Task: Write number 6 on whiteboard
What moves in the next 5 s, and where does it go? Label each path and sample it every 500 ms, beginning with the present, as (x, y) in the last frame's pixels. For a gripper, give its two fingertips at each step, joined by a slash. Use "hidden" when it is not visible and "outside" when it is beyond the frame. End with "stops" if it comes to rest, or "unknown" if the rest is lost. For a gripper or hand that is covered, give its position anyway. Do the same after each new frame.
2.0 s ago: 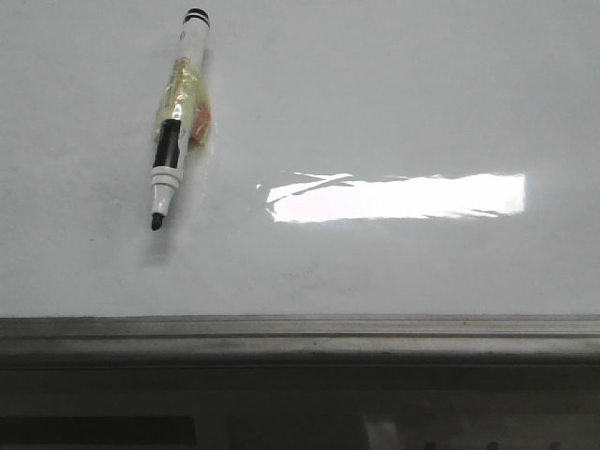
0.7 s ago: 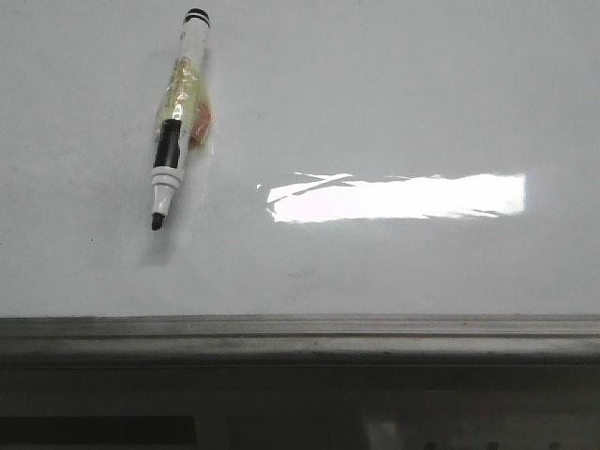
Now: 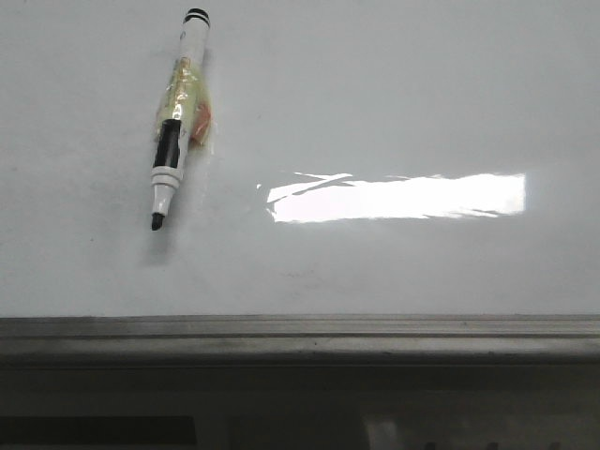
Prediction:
black and white marker with taped red magnet: (182, 116) (182, 116) (182, 116) (182, 116) (182, 116) (182, 116) (166, 131) (141, 84) (153, 58) (150, 66) (145, 74)
left gripper: outside outside outside outside (175, 137)/(109, 160) (194, 136)/(131, 166) (184, 188)/(152, 197) (137, 167)/(109, 171) (156, 118)/(129, 127) (148, 141)/(122, 146) (141, 153)/(115, 159)

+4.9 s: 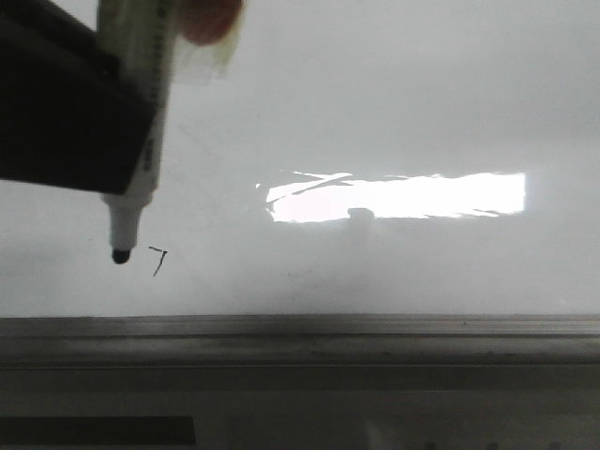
black and white marker with taped red magnet: (144, 73) (147, 75) (352, 33) (475, 13) (458, 19) (408, 15) (370, 15) hidden hidden hidden hidden

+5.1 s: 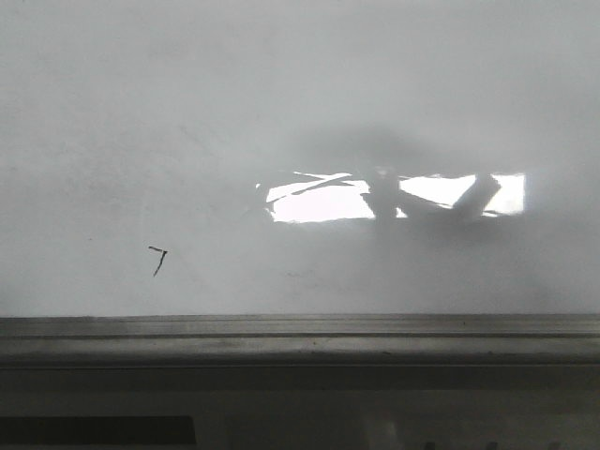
black and white marker with taped red magnet: hidden (370, 3) (367, 19) (398, 19) (406, 21) (380, 49) (373, 117) (371, 84) (370, 52) (361, 58) hidden
right gripper: outside outside outside outside outside (352, 3)/(389, 6) (328, 67)/(373, 79) (329, 39)/(372, 47) (331, 11)/(371, 16) (318, 19)/(362, 24) outside

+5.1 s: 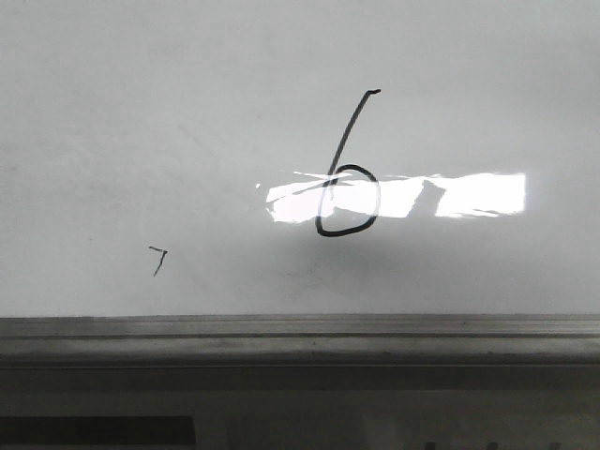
black and white marker with taped red magnet: hidden (229, 19) (188, 37) (195, 37) (184, 42) (167, 42) (163, 39) (140, 36) (140, 35) (150, 39) (154, 50)

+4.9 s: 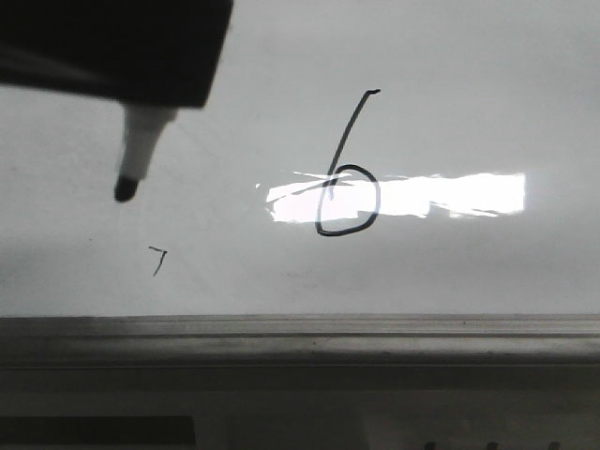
black and white marker with taped red magnet: (159, 52) (131, 45) (151, 61) (171, 77) (190, 94) (193, 94) (196, 94) (225, 118) (226, 111) (219, 112) (214, 106)
left gripper: (216, 61)/(164, 73) (157, 67)/(112, 81) (174, 94)/(132, 105) (192, 121)/(153, 130) (210, 148)/(172, 155) (213, 148)/(175, 155) (217, 148)/(179, 156) (245, 171)/(207, 177) (257, 169)/(199, 178) (241, 115)/(149, 140) (184, 47)/(78, 77)

